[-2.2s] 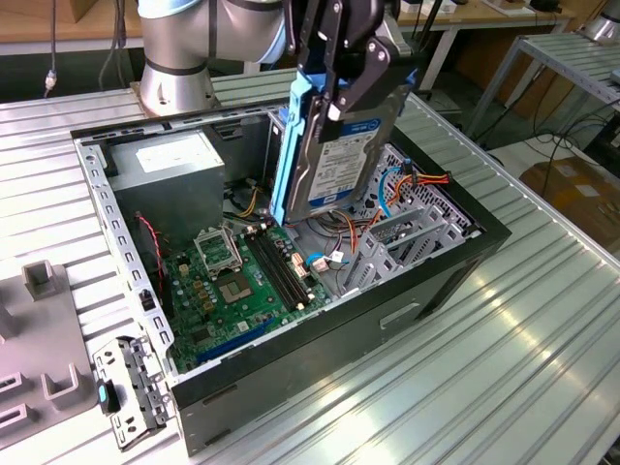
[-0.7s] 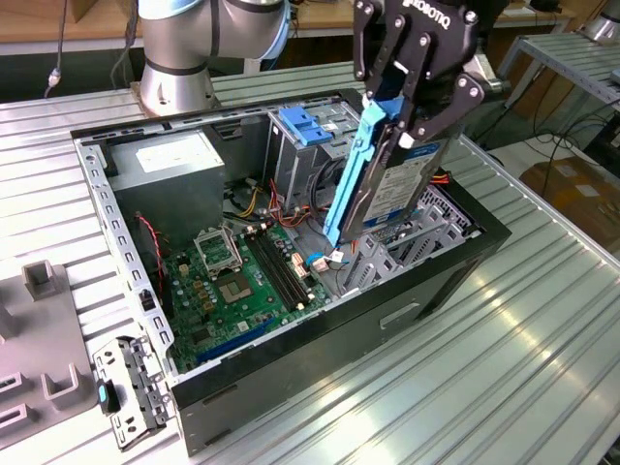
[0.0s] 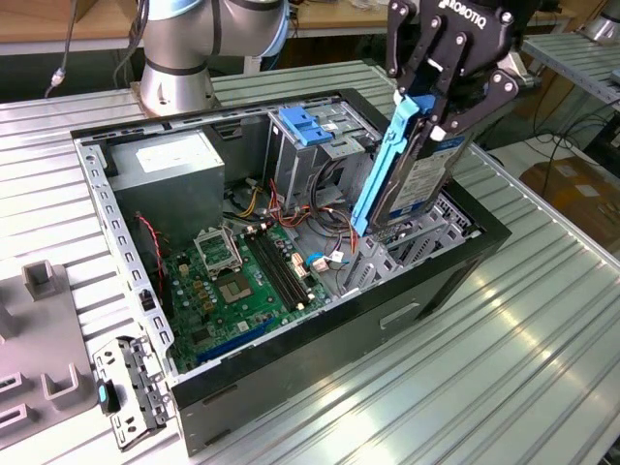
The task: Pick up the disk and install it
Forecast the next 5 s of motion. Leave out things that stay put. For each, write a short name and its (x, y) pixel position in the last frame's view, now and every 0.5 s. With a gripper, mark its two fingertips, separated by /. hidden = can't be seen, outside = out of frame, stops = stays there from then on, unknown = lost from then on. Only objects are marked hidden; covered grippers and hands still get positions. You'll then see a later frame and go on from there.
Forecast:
hard drive in blue caddy: (419, 161) (435, 157) (440, 159) (438, 163) (436, 166) (434, 170) (432, 173) (430, 176) (428, 180) (427, 183) (425, 187)
gripper: (405, 134)/(424, 153) (420, 133)/(440, 150) (427, 134)/(447, 151) (424, 141)/(444, 158) (423, 149)/(442, 166) (422, 151)/(440, 168) (420, 153)/(438, 170) (419, 154)/(437, 171) (418, 156)/(435, 173) (416, 160)/(434, 176) (414, 163)/(431, 180)

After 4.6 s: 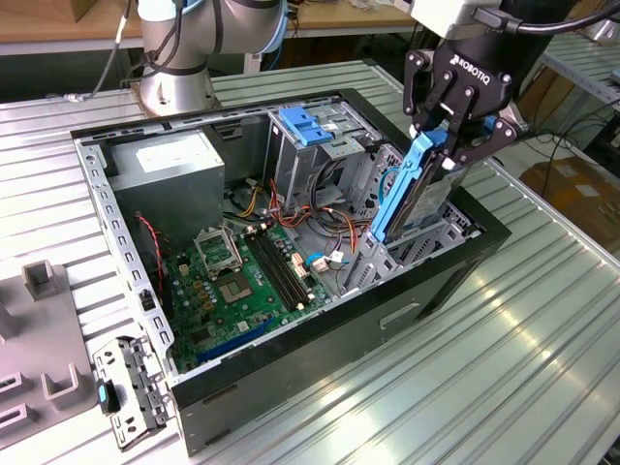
hard drive in blue caddy: (426, 184) (424, 187) (422, 191) (420, 196) (418, 199) (417, 202) (414, 206) (412, 210) (410, 214) (409, 215) (398, 238)
gripper: (416, 160)/(433, 177) (414, 164)/(431, 181) (412, 168)/(428, 185) (409, 173)/(426, 189) (407, 177)/(423, 194) (406, 180)/(422, 197) (404, 184)/(419, 201) (401, 190)/(416, 206) (398, 195)/(413, 211) stops

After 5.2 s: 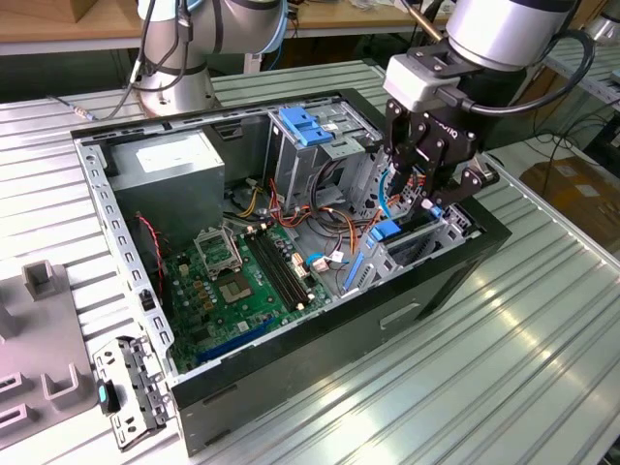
gripper: (396, 193)/(415, 214) (396, 200)/(410, 216) (401, 210)/(402, 211) (401, 211)/(401, 212) (401, 211)/(401, 212) (401, 211)/(401, 212) (403, 210)/(403, 211) (409, 207)/(410, 209) (416, 204)/(417, 205) stops

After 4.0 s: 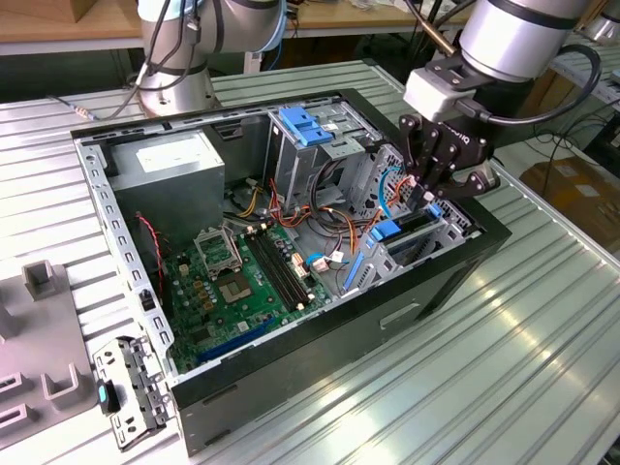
gripper: (416, 204)/(417, 205) (418, 201)/(419, 202) (418, 200)/(419, 201) (421, 199)/(422, 200) (427, 197)/(428, 198) (433, 194)/(434, 195) (437, 192)/(438, 193) (440, 190)/(441, 190) (443, 187)/(444, 188) (446, 184)/(447, 185) (446, 184)/(448, 185)

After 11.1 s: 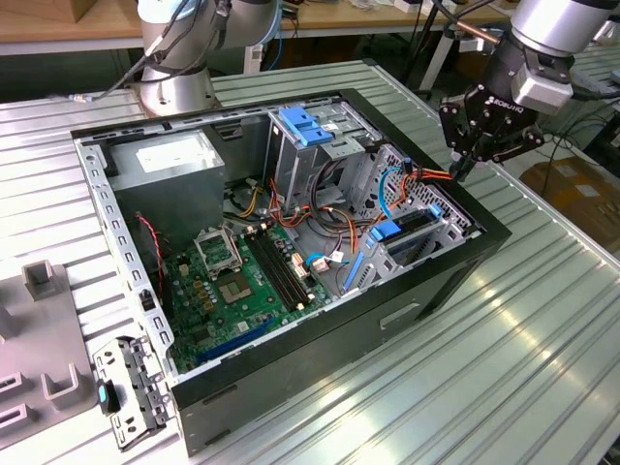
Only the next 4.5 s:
gripper: (454, 173)/(459, 174) (452, 173)/(457, 175) (448, 175)/(452, 177) (446, 176)/(451, 177) (443, 177)/(447, 179) (442, 178)/(447, 180) (442, 178)/(447, 180) (442, 178)/(447, 181) (438, 180)/(443, 183) (437, 181)/(441, 184)

